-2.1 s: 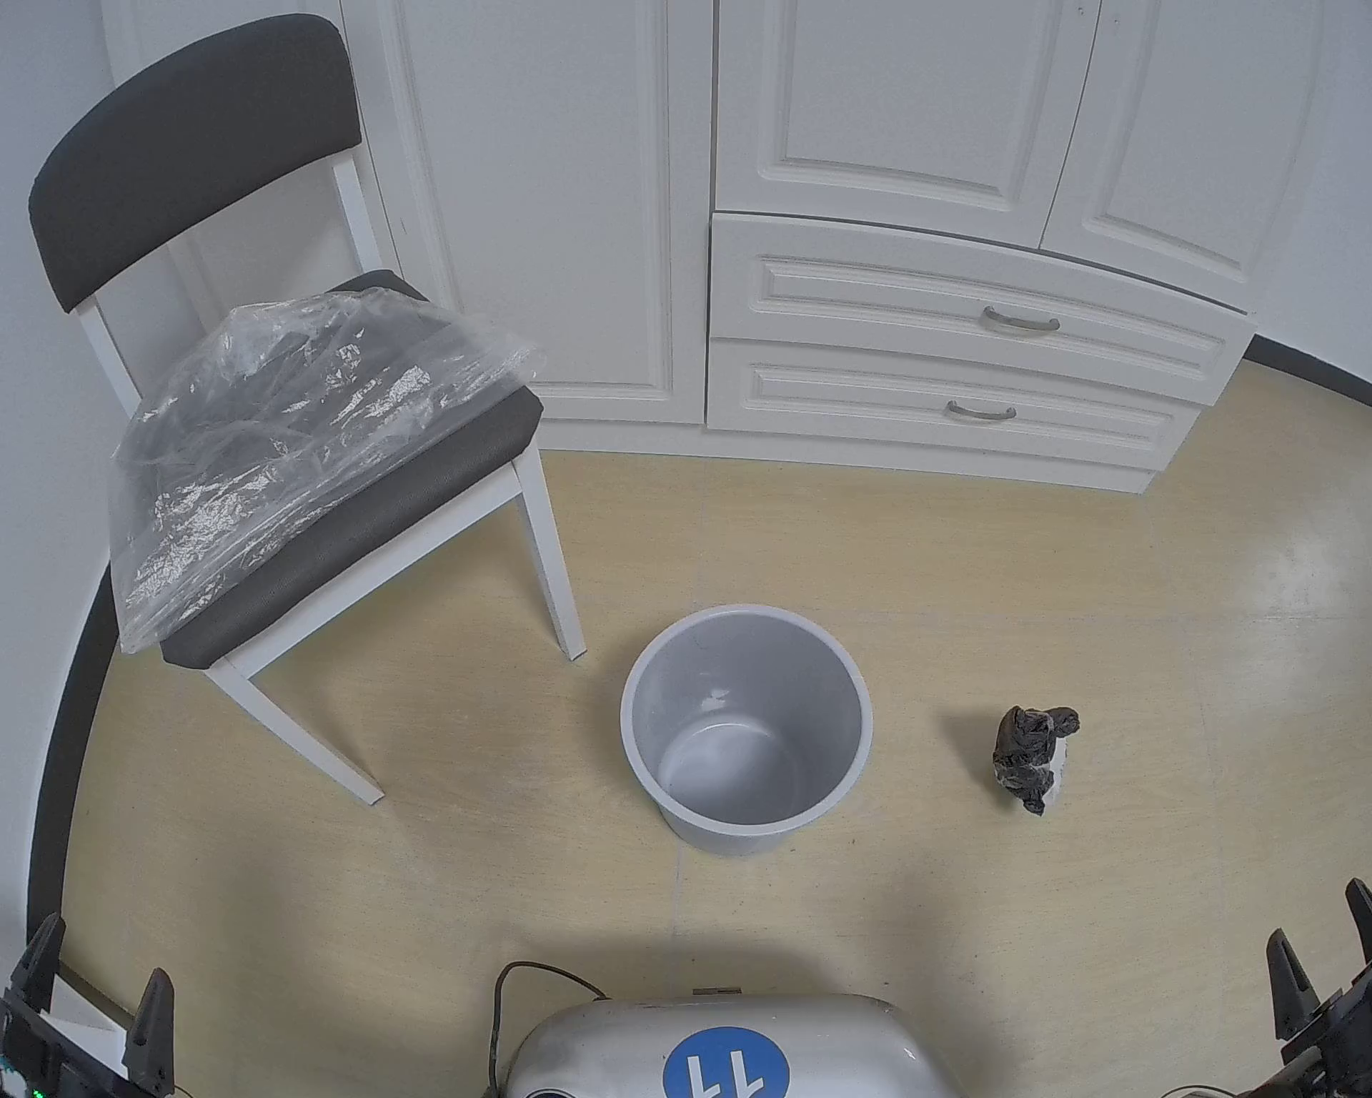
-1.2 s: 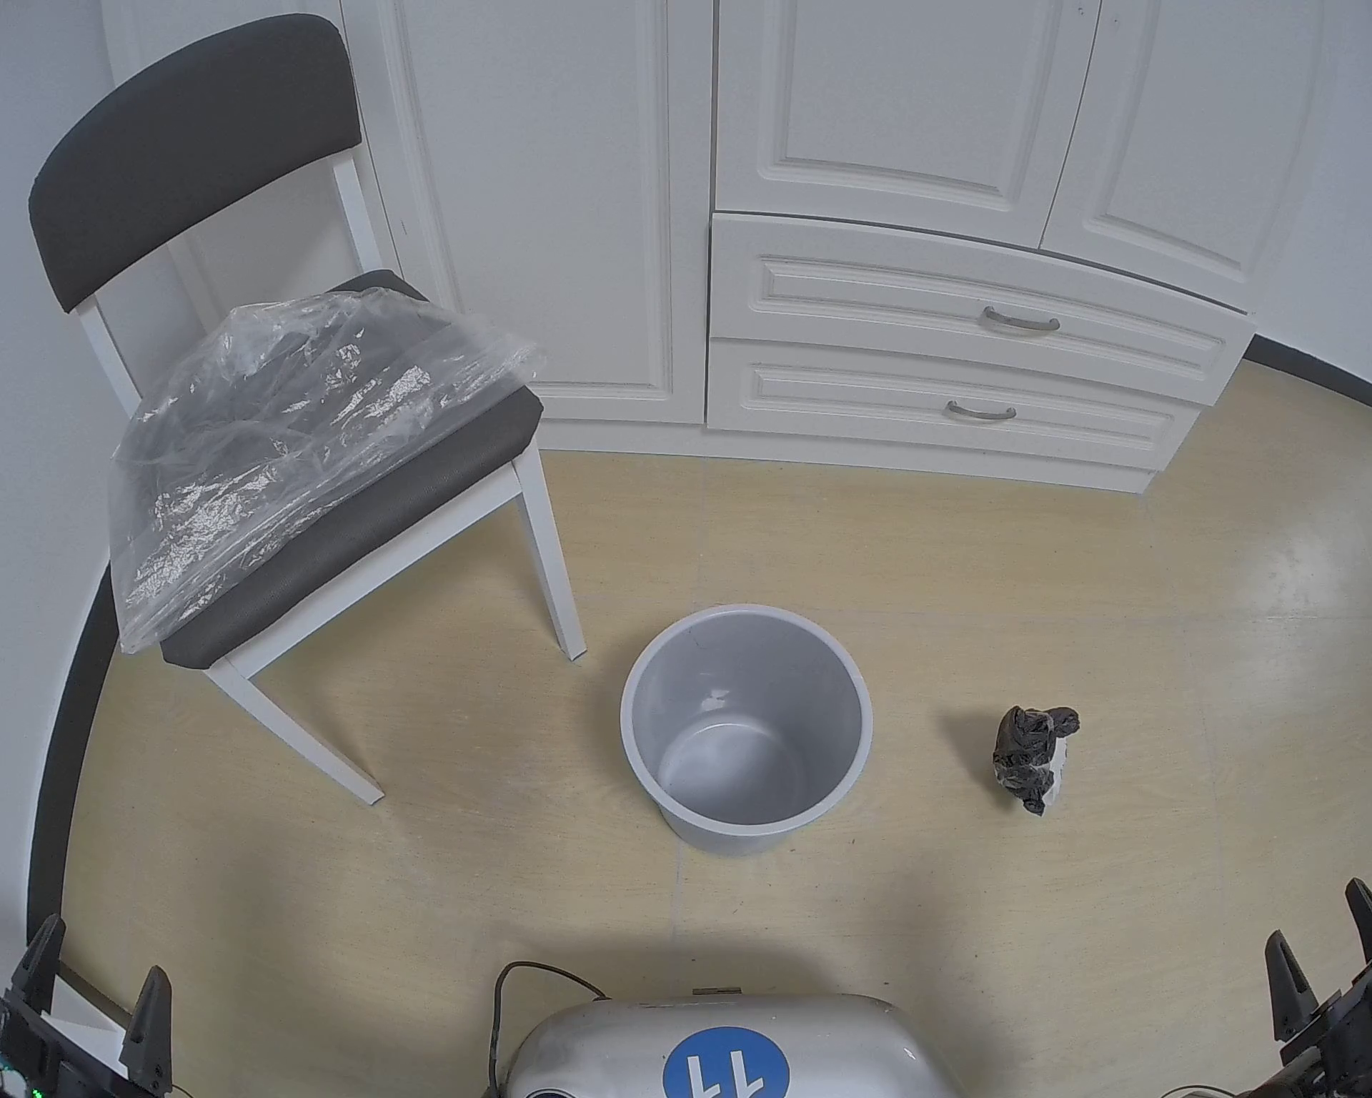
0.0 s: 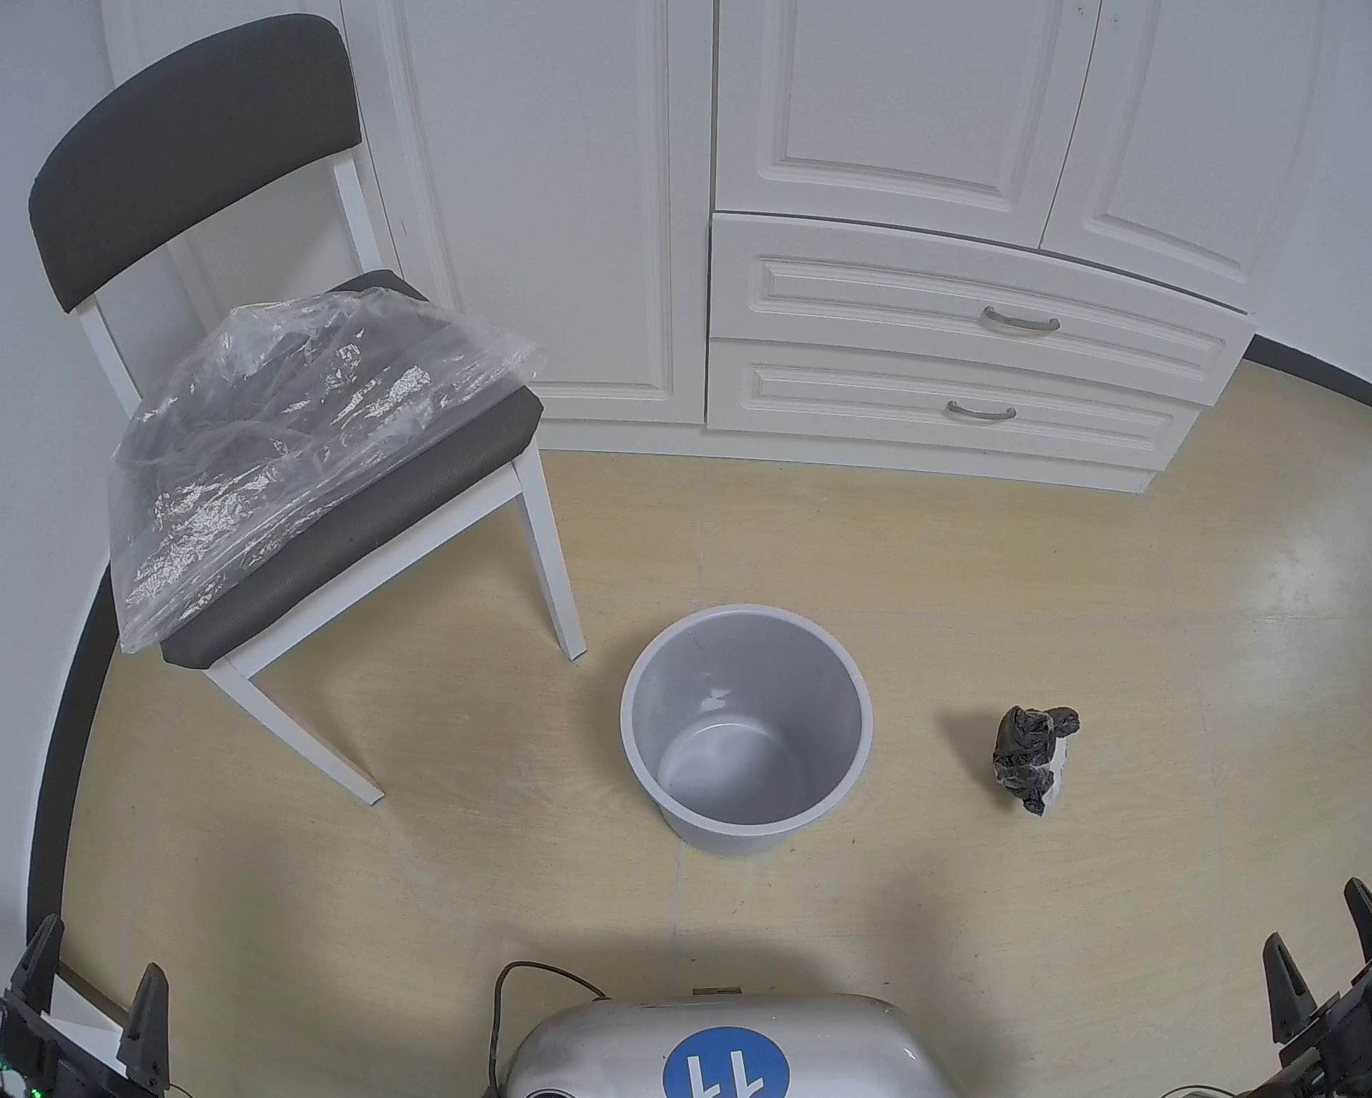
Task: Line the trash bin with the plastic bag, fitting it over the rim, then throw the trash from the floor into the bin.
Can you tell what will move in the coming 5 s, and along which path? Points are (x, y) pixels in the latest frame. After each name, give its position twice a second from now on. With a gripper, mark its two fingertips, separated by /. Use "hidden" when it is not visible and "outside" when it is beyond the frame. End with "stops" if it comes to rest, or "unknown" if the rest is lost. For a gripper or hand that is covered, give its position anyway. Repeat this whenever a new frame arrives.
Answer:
robot's left gripper: (60, 921)/(155, 967) (60, 918)/(161, 972) (4, 864)/(83, 911) (19, 866)/(110, 940) (27, 842)/(118, 923) (19, 730)/(109, 757) (23, 663)/(122, 698) (44, 647)/(135, 676) (60, 622)/(147, 645) (63, 604)/(149, 619) (65, 607)/(150, 618)
robot's right gripper: (1274, 938)/(1349, 885) (1272, 940)/(1350, 884) (1277, 935)/(1350, 884) (1332, 892)/outside (1331, 767)/outside (1281, 583)/(1349, 576) (1214, 581)/(1293, 579) (1192, 578)/(1275, 578) stops

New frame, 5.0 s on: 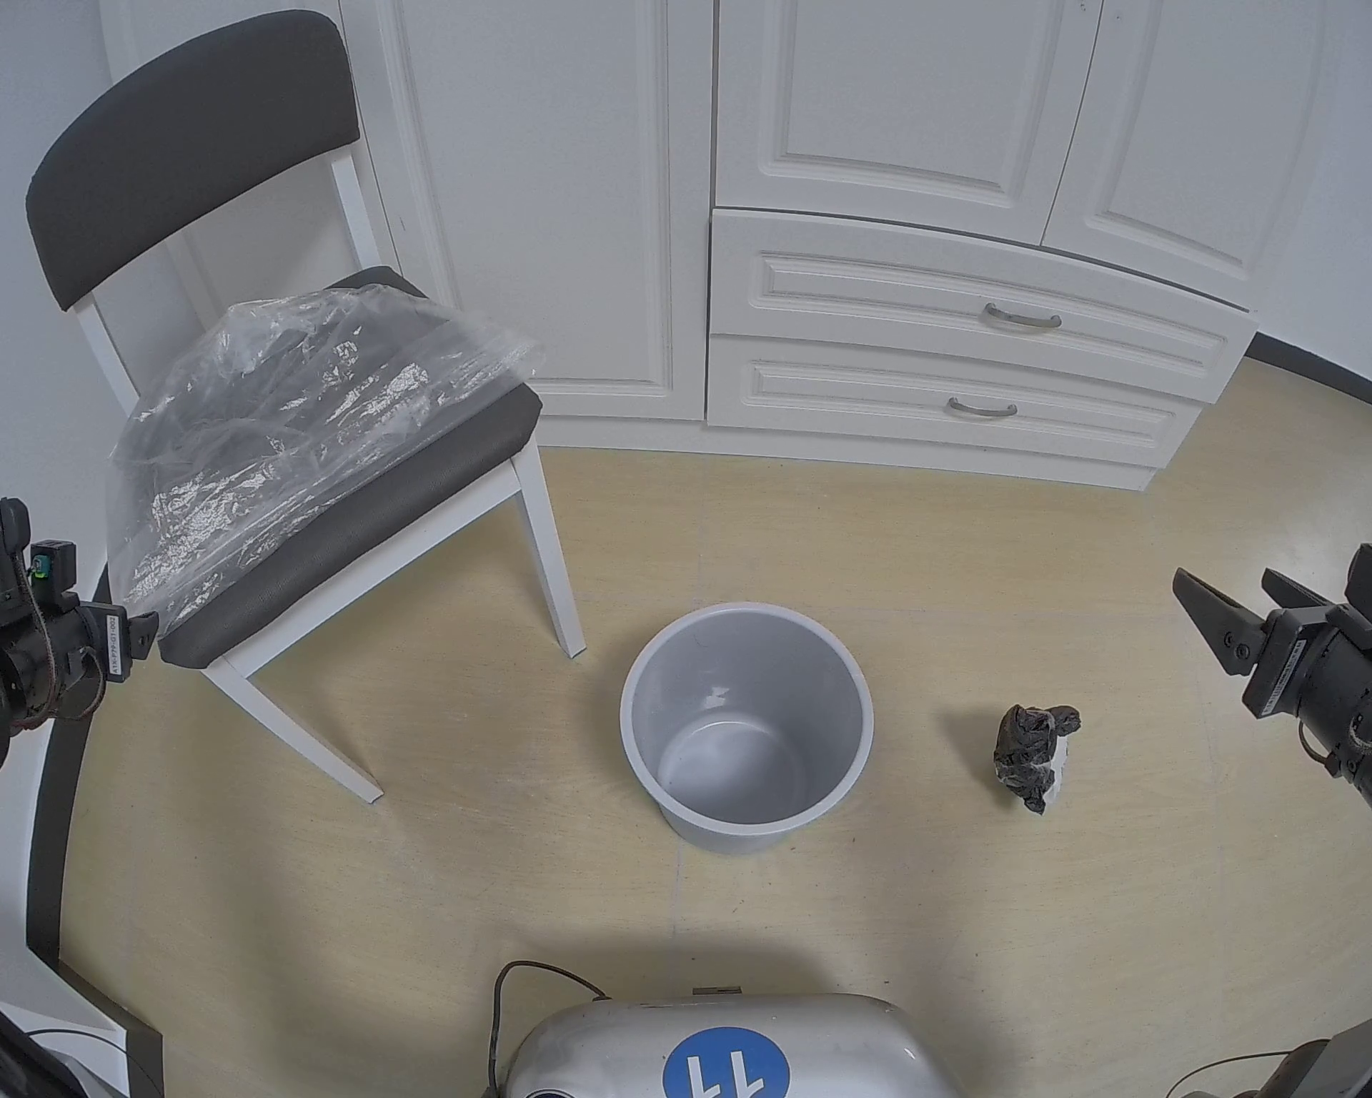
clear plastic bag: (289, 442) (289, 437) (289, 431) (289, 429) (292, 419) (307, 401) (304, 401) (313, 401) (334, 390) (373, 392) (443, 413)
robot's left gripper: (65, 607)/(150, 618) (62, 590)/(147, 597) (56, 583)/(140, 580) (79, 599)/(160, 594) (75, 560)/(156, 554) (74, 531)/(156, 523) (120, 532)/(125, 532) (130, 508)/(134, 508) (174, 475)/(179, 475) (262, 434)/(267, 435) (392, 417)/(399, 418)
robot's right gripper: (1183, 576)/(1266, 576) (1187, 573)/(1269, 574) (1193, 556)/(1275, 560) (1199, 539)/(1279, 546) (1198, 534)/(1277, 542) (1200, 528)/(1278, 539) (1198, 536)/(1274, 543) (1197, 542)/(1274, 548) (1184, 578)/(1264, 572) (1175, 600)/(1258, 584) (1166, 619)/(1251, 600)

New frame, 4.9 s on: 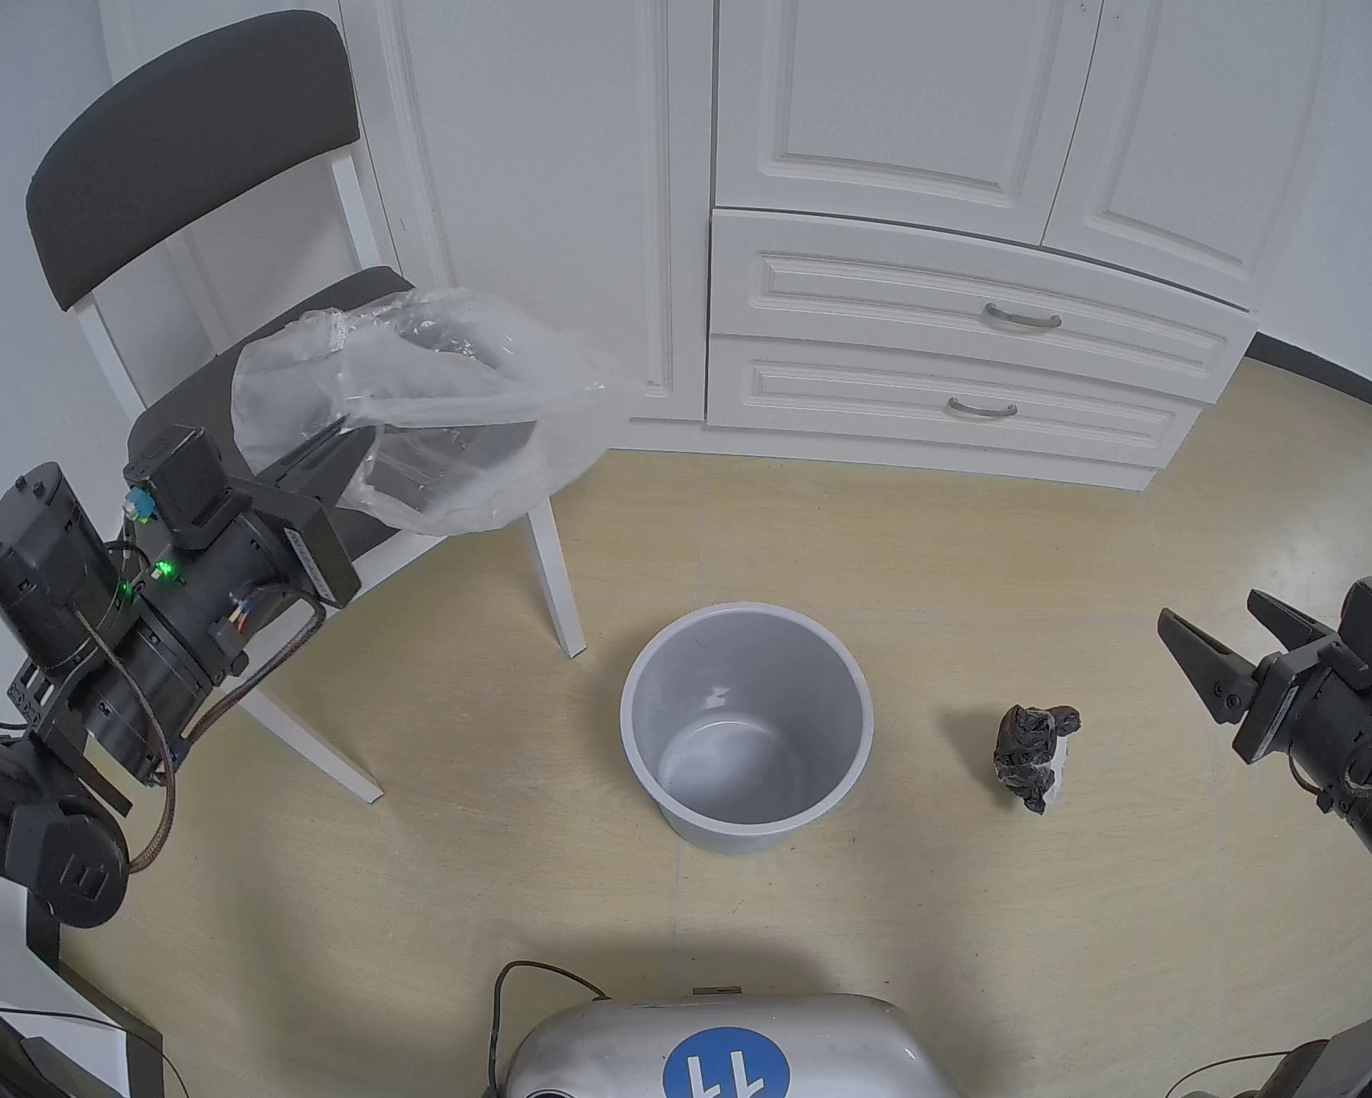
clear plastic bag: (429, 407) (500, 433) (545, 478) (568, 543) (564, 645) (566, 657) (604, 553) (641, 448) (675, 444) (673, 440) (668, 414)
robot's left gripper: (364, 422)/(371, 423) (458, 421)/(466, 422) (502, 437)/(510, 438) (516, 421)/(525, 422) (492, 378)/(501, 378) (541, 261)/(551, 257) (603, 178)/(612, 172) (606, 126)/(616, 118) (576, 64)/(586, 54) (563, 39)/(573, 28) (551, 33)/(560, 23)
robot's right gripper: (1168, 616)/(1252, 598) (1163, 630)/(1249, 606) (1143, 631)/(1231, 598) (1107, 634)/(1199, 594) (1054, 663)/(1150, 614) (961, 748)/(1063, 684) (821, 842)/(942, 759) (780, 880)/(906, 803) (793, 847)/(918, 790) (818, 698)/(948, 683) (871, 623)/(977, 635)

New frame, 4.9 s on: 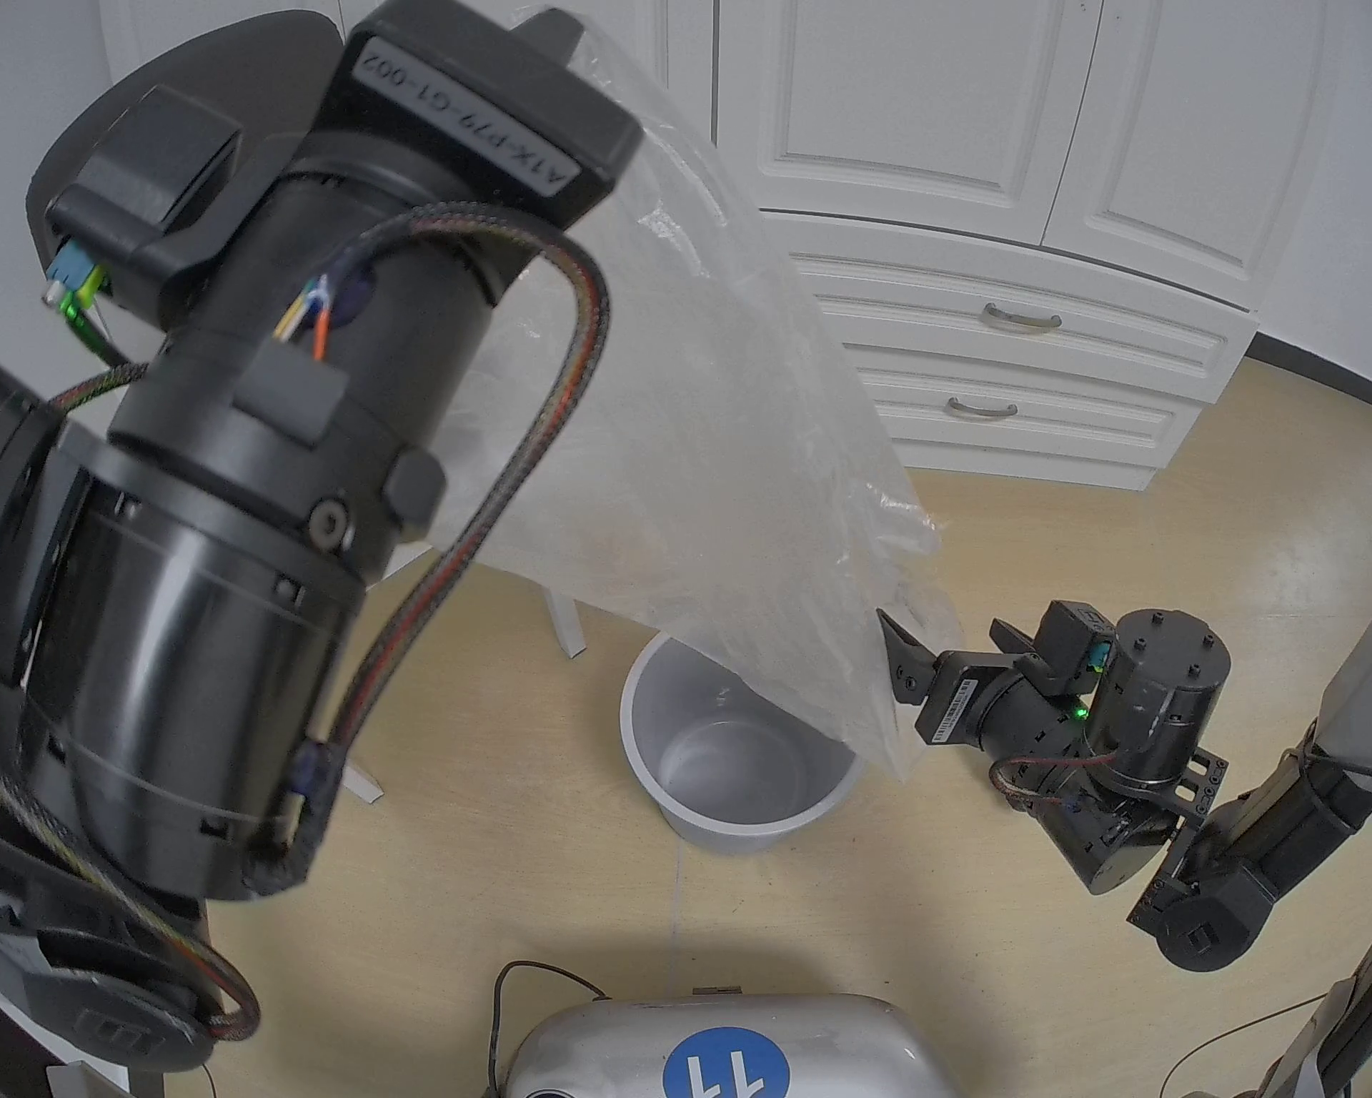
clear plastic bag: (671, 414) (656, 412) (635, 399) (622, 392) (613, 403) (618, 408) (622, 420) (670, 467) (792, 564) (818, 583) (845, 603)
robot's left gripper: (553, 34)/(563, 24) (541, 25)/(551, 15) outside outside outside outside outside (562, 101)/(572, 92) (617, 405)/(628, 404) (544, 572)/(552, 574) (490, 569)/(498, 571)
robot's right gripper: (880, 616)/(992, 626) (843, 662)/(930, 695) (844, 614)/(912, 668) (855, 592)/(904, 650) (842, 666)/(894, 713) (829, 680)/(884, 722) (839, 698)/(871, 718) (876, 681)/(879, 682) (984, 581)/(987, 583) (1084, 485)/(1088, 487) (1102, 519)/(1107, 520)

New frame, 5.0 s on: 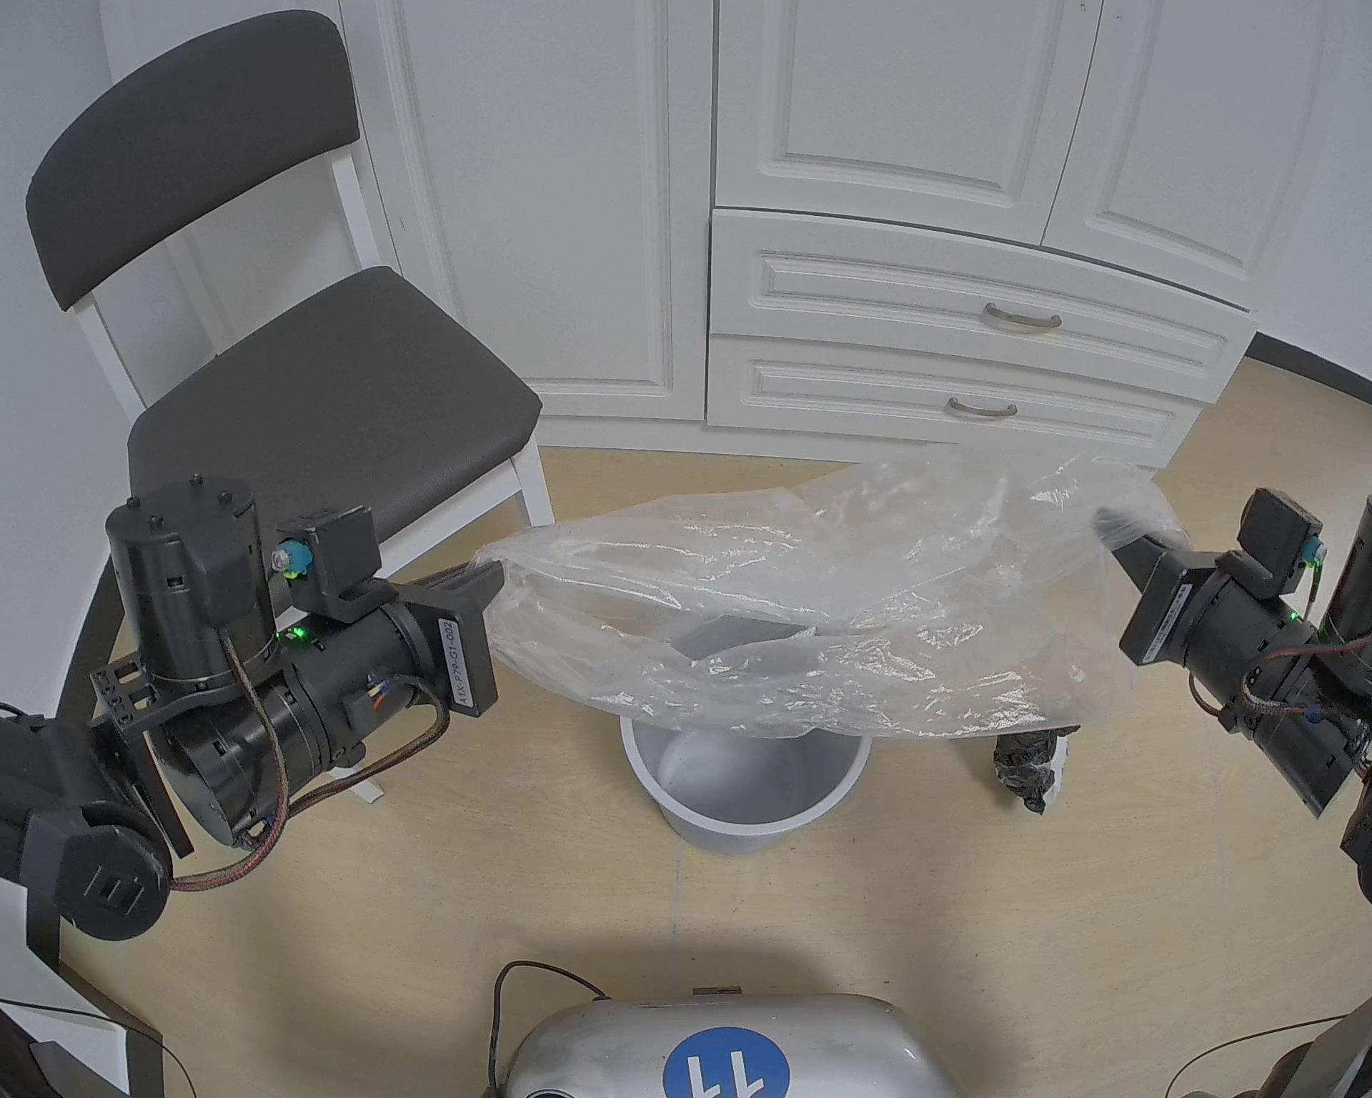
clear plastic bag: (845, 603) (823, 641) (798, 658) (795, 661) (793, 663) (791, 665) (829, 645) (837, 663) (809, 624) (791, 582) (782, 589)
robot's left gripper: (490, 569)/(498, 571) (466, 561)/(473, 563) (442, 550)/(450, 551) (415, 537)/(422, 538) (411, 528)/(419, 529) (479, 517)/(487, 518) (600, 431)/(609, 431) (735, 521)/(746, 524) (493, 427)/(502, 428) (433, 430)/(441, 430) (424, 419)/(431, 419)
robot's right gripper: (1102, 519)/(1107, 520) (1109, 605)/(1114, 603) (1100, 682)/(1105, 679) (1108, 682)/(1113, 679) (1114, 680)/(1119, 677) (1093, 675)/(1098, 672) (1063, 565)/(1070, 563) (969, 658)/(975, 654) (1095, 594)/(1102, 591) (1153, 630)/(1159, 628) (1142, 629)/(1149, 626)

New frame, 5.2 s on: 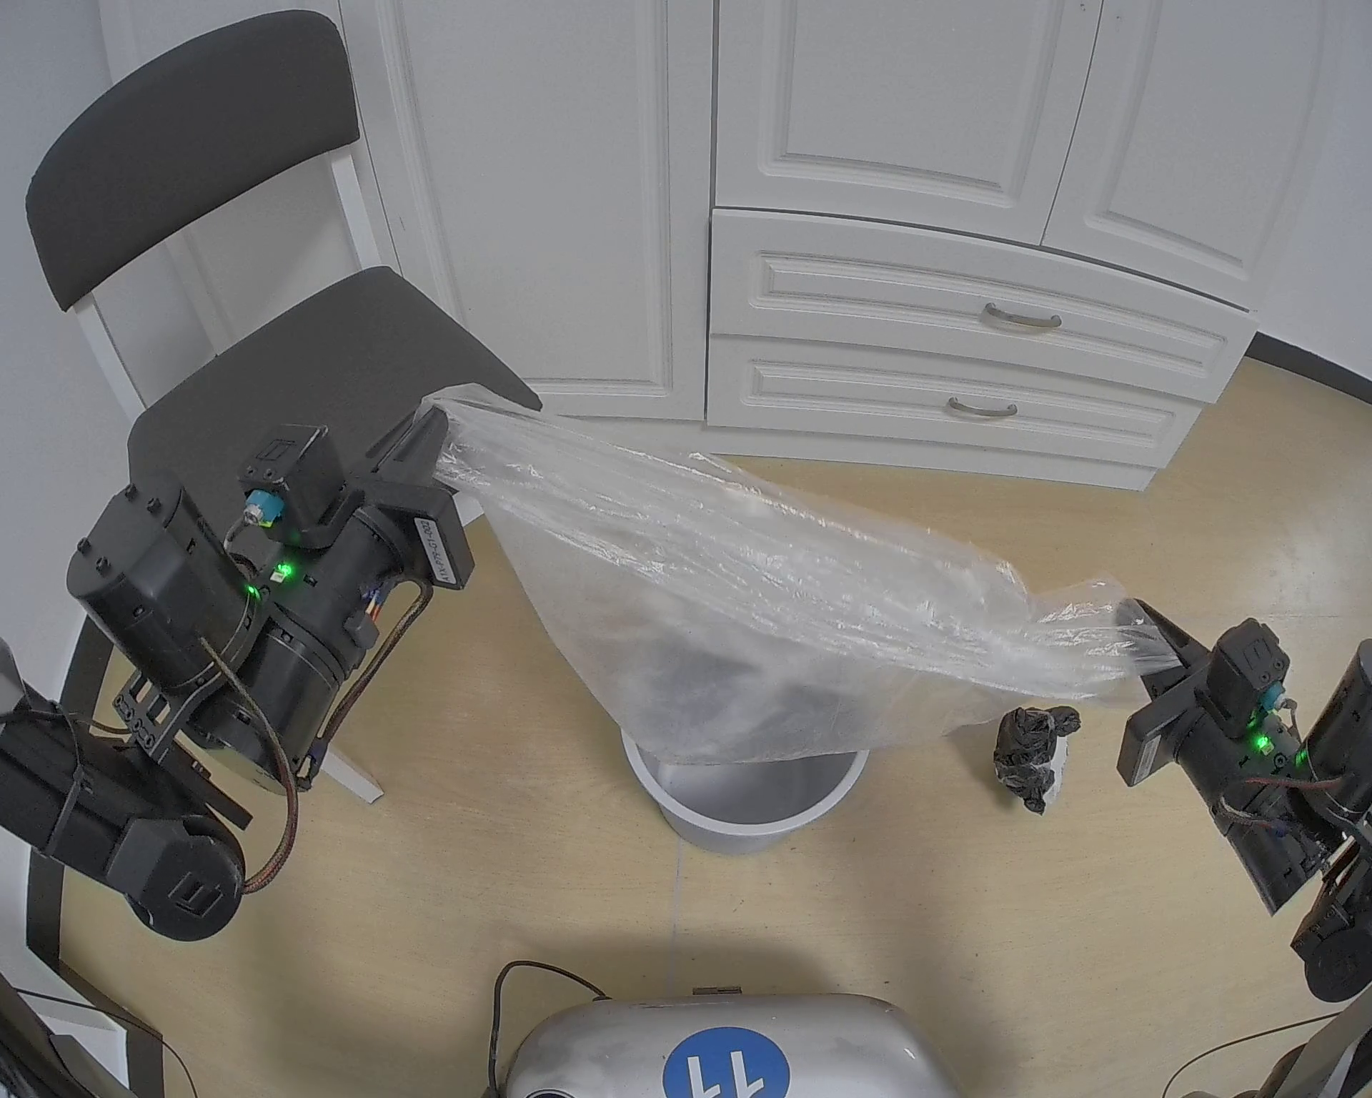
clear plastic bag: (778, 596) (825, 658) (826, 739) (807, 754) (795, 726) (782, 699) (782, 713) (782, 728) stops
robot's left gripper: (429, 414)/(437, 414) (532, 461)/(540, 463) (694, 550)/(703, 554) (755, 590)/(764, 594) (767, 536)/(775, 539) (840, 611)/(848, 614) (870, 641)/(878, 643) (814, 614)/(819, 614) (782, 615)/(788, 615) (734, 576)/(740, 575) (799, 634)/(804, 634)
robot's right gripper: (1122, 612)/(1128, 609) (1064, 662)/(1069, 656) (969, 723)/(974, 717) (885, 697)/(890, 695) (869, 640)/(875, 640) (890, 675)/(895, 675) (910, 681)/(915, 680) (897, 688)/(901, 687) (853, 689)/(857, 690) (760, 637)/(764, 638) (831, 658)/(834, 659)

